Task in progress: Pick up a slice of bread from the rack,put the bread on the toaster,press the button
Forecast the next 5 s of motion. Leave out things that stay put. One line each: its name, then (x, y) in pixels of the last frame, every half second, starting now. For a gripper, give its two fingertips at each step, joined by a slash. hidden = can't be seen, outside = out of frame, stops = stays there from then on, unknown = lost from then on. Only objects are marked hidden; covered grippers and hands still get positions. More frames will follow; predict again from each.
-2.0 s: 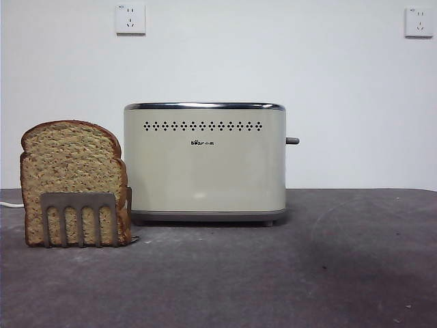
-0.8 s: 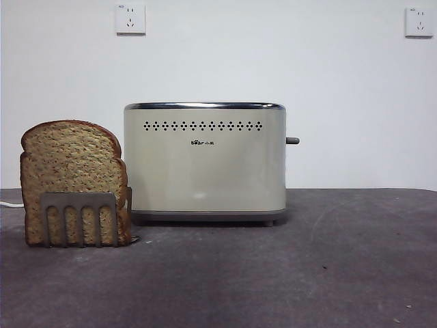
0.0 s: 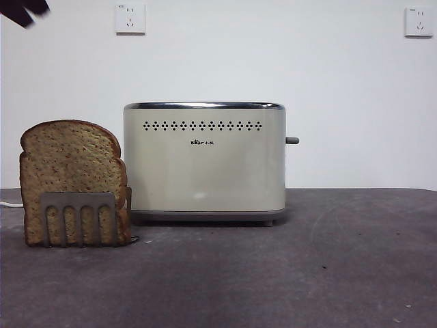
slice of brown bread: (74, 184) (74, 184) (74, 184) (73, 174) (90, 112) (148, 16) (178, 50) (191, 58) (205, 60) (194, 87) (205, 114)
left black gripper: (29, 26)/(45, 14) (64, 133)/(78, 108) (74, 157)/(86, 133) (72, 140)/(76, 134) (72, 113)/(76, 108) outside (172, 23)/(173, 20) (191, 33)/(192, 29) (200, 36)/(201, 32) (191, 66)/(193, 62) (202, 93)/(205, 89)

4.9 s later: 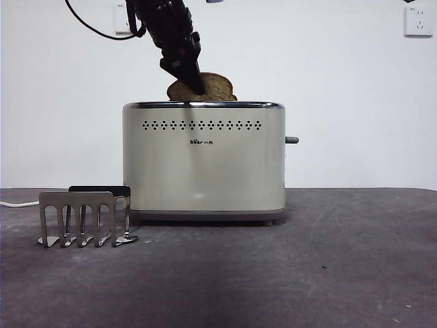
slice of brown bread: (203, 115) (210, 111) (210, 111) (210, 111) (210, 117) (209, 131) (208, 140) (208, 129) (207, 112) stops
gray toaster lever: (292, 141) (292, 141) (292, 141) (292, 141) (293, 146) (293, 162) (292, 172) (292, 156) (292, 141) stops
right black gripper: (408, 1)/(405, 0) (368, 37)/(364, 32) (321, 88)/(319, 84) (299, 120)/(298, 117) (294, 142)/(293, 139) (293, 157)/(292, 154) (292, 168)/(291, 164) (298, 146)/(297, 143) (335, 23)/(333, 19) outside outside

